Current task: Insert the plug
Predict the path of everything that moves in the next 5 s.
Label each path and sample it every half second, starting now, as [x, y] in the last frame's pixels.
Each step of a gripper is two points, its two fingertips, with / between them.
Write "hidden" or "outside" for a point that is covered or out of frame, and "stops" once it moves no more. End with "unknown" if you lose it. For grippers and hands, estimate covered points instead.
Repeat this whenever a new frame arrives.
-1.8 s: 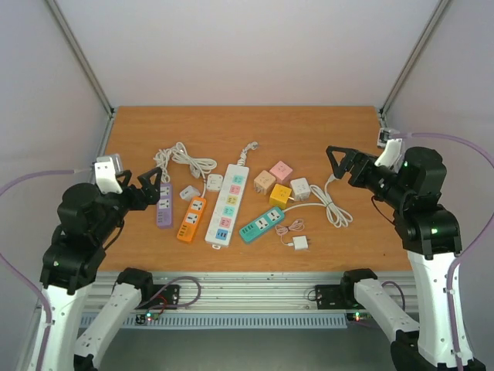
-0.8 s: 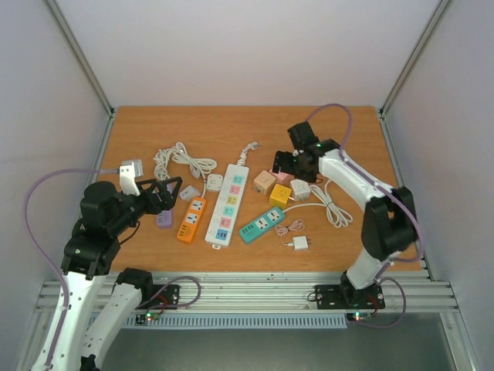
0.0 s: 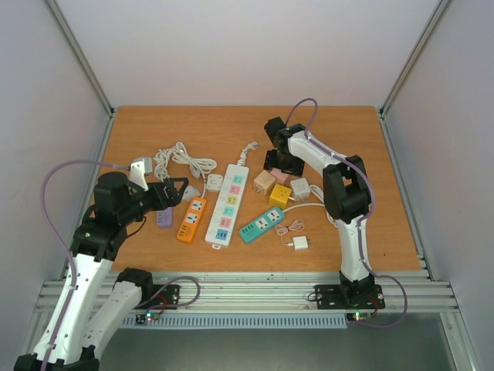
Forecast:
pink cube plug adapter: [281, 172] [277, 162] [265, 156] [241, 159] [230, 166] [228, 172] [223, 172] [220, 166] [219, 170] [218, 177] [217, 182]
robot's left gripper: [164, 184]/[187, 182] [167, 185]/[189, 182] [179, 189]/[197, 180] [198, 178]/[208, 169] [213, 161]/[215, 159] [218, 164]/[215, 165] [220, 168]/[218, 172] [218, 168]/[219, 165] [214, 178]/[215, 163] [216, 188]/[216, 169] [215, 195]/[216, 176]
robot's right gripper: [270, 173]/[293, 170] [270, 168]/[288, 168] [260, 155]/[277, 154] [236, 160]/[242, 153] [230, 173]/[228, 159] [227, 180]/[223, 163] [224, 179]/[220, 163] [221, 169]/[223, 152] [237, 186]/[245, 149] [219, 202]/[216, 172] [223, 196]/[216, 177]

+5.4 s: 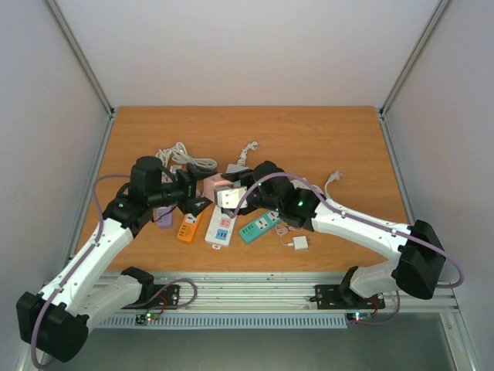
pink cube plug adapter: [216, 186] [236, 178] [239, 174] stops
robot's left gripper: [213, 198]/[216, 173] [184, 189]/[203, 174] [170, 191]/[196, 184] [160, 185]/[189, 182] [154, 182]/[184, 182] stops
robot's right gripper: [224, 197]/[218, 179] [241, 196]/[237, 175] [246, 186]/[247, 169] [237, 182]/[238, 166] [239, 182]/[239, 167] [240, 182]/[240, 167] [241, 183]/[241, 169] stops

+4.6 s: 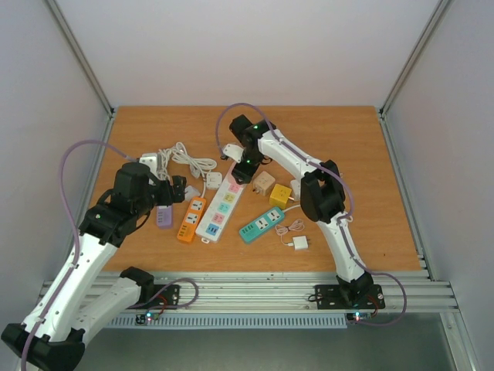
pink cube plug adapter: [238, 172] [238, 172] [241, 170] [245, 167] stops
yellow cube plug adapter: [280, 196] [280, 196] [280, 196] [280, 196] [280, 196] [280, 196] [280, 196] [280, 196] [280, 196] [259, 180] [237, 155]
white power strip with coloured sockets: [223, 202] [223, 202] [226, 199] [229, 196] stops
robot's left gripper: [154, 182]/[185, 181] [154, 182]/[185, 181] [154, 182]/[185, 181] [154, 182]/[184, 181] [153, 181]/[183, 181] [153, 181]/[183, 180] [153, 181]/[183, 180] [153, 181]/[183, 180] [153, 181]/[183, 180] [172, 178]/[197, 178] [209, 170]/[216, 160]
robot's right gripper: [242, 185]/[244, 171] [242, 184]/[243, 169] [249, 177]/[251, 163] [248, 171]/[255, 148] [280, 158]/[302, 143] [273, 189]/[294, 177] [270, 193]/[293, 187] [270, 194]/[290, 191] [270, 195]/[287, 193] [255, 178]/[270, 175] [234, 154]/[242, 152]

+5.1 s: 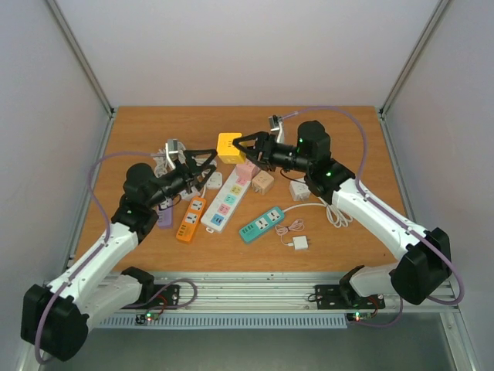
yellow cube plug adapter: [231, 148] [224, 150] [225, 156] [226, 177] [225, 185] [227, 185] [236, 183] stops
robot's left gripper: [214, 166]/[216, 152] [218, 157]/[214, 143] [218, 161]/[218, 150] [216, 180]/[224, 175] [216, 188]/[225, 184] [198, 189]/[218, 183] [154, 187]/[182, 183] [139, 188]/[171, 185] stops
robot's right gripper: [232, 149]/[239, 148] [224, 150]/[230, 152] [225, 154]/[237, 153] [235, 193]/[245, 163] [227, 204]/[230, 178] [230, 199]/[233, 179] [238, 195]/[243, 177] stops

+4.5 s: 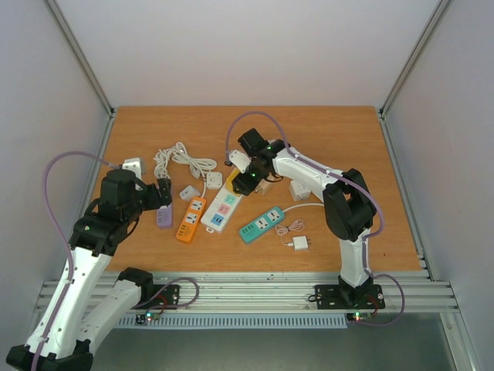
beige cube plug adapter: [262, 182] [262, 182] [262, 182] [263, 183] [264, 184] [265, 184] [265, 184] [265, 184] [267, 184] [273, 185] [274, 185]
robot's right gripper: [236, 194]/[240, 178] [236, 194]/[240, 179] [237, 196]/[241, 181] [237, 196]/[241, 180] [236, 196]/[241, 181] [233, 196]/[244, 175] [255, 177]/[276, 164] [255, 185]/[277, 175] [257, 187]/[278, 176] [264, 190]/[286, 181] [265, 185]/[286, 181]

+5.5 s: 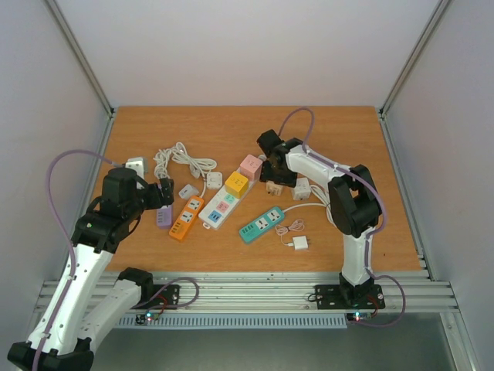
beige cube plug adapter: [275, 185] [259, 183] [240, 181] [221, 180] [220, 175] [221, 170] [225, 165] [232, 163] [233, 163] [230, 169] [228, 192]
robot's left gripper: [141, 187]/[172, 183] [142, 187]/[172, 184] [162, 188]/[187, 183] [202, 194]/[224, 191] [210, 182]/[227, 180] [214, 179]/[226, 177] [218, 172]/[227, 168] [227, 169]/[229, 164] [228, 167]/[227, 164] [224, 168]/[224, 166] [171, 172]/[195, 166]
robot's right gripper: [266, 183]/[286, 179] [267, 185]/[283, 183] [252, 169]/[270, 170] [217, 181]/[233, 184] [209, 177]/[223, 182] [208, 176]/[228, 182] [238, 173]/[253, 168] [233, 172]/[239, 166] [232, 169]/[233, 163] [233, 172]/[234, 166] [227, 190]/[236, 179]

